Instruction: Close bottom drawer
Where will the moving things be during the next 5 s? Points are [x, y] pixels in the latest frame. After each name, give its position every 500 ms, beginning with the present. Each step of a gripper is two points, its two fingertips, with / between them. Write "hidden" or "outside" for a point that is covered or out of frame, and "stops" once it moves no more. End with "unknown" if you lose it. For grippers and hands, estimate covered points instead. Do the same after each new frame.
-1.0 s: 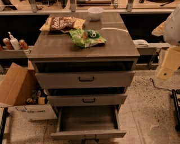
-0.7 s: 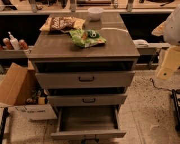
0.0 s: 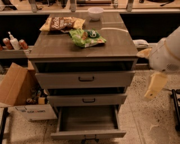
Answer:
robot gripper with yellow fingers: [137, 55]/[145, 100] [122, 78]/[131, 118] [119, 82]/[127, 121] [113, 95]/[122, 133] [109, 104]/[117, 141] [107, 111]/[115, 142] [106, 118]/[113, 143] [105, 123]/[111, 143] [105, 124]/[112, 143] [106, 128]/[112, 143] [105, 137]/[110, 143]

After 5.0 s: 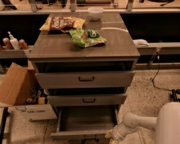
grey drawer with black handle: [89, 123] [89, 123] [89, 123] [88, 119] [88, 118] [88, 116] [88, 112] [87, 112] [87, 112] stops
robot gripper with yellow fingers: [105, 137]/[110, 143] [106, 141]/[108, 143] [106, 141]/[107, 143] [104, 134]/[105, 136] [103, 131]/[105, 133] [103, 128]/[104, 130] [102, 123]/[103, 125] [101, 116]/[102, 118] [100, 114]/[101, 116] [100, 113]/[101, 115] [101, 113]/[102, 114]

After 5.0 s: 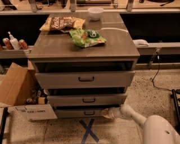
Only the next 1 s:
robot gripper with yellow fingers: [101, 113]/[102, 114] [101, 115]/[102, 117] [102, 118]/[103, 120]

